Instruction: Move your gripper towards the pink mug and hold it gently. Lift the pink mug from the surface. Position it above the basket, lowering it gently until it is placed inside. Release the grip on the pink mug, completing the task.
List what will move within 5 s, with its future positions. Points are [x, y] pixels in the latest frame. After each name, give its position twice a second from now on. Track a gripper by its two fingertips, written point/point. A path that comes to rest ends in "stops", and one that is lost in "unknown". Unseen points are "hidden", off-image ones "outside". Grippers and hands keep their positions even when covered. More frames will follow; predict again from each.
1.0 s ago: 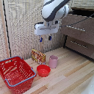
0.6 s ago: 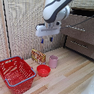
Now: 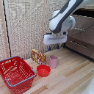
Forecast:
pink mug: [53, 62] [53, 62] [53, 62] [53, 62] [53, 62] [55, 62] [55, 57] [55, 48] [54, 39] [49, 33] [42, 32]
gripper: [59, 49]/[51, 50] [66, 53]/[58, 54] [67, 57]/[58, 58] [66, 62]/[58, 63] [64, 62]/[58, 62] [61, 60]/[60, 60] [61, 57]/[60, 57] [61, 48]/[61, 48] [59, 37]/[58, 37] [54, 32]/[53, 32] [47, 31]/[46, 31]

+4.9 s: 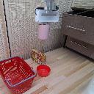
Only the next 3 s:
pink mug: [43, 32] [35, 31] [23, 37] [17, 48] [15, 63] [14, 73] [16, 75]
gripper: [48, 31]/[48, 31] [40, 31]/[39, 31] [28, 34]/[27, 34] [20, 46]/[19, 46] [18, 63]/[17, 63] [19, 72]/[18, 72] [20, 71]/[16, 72]

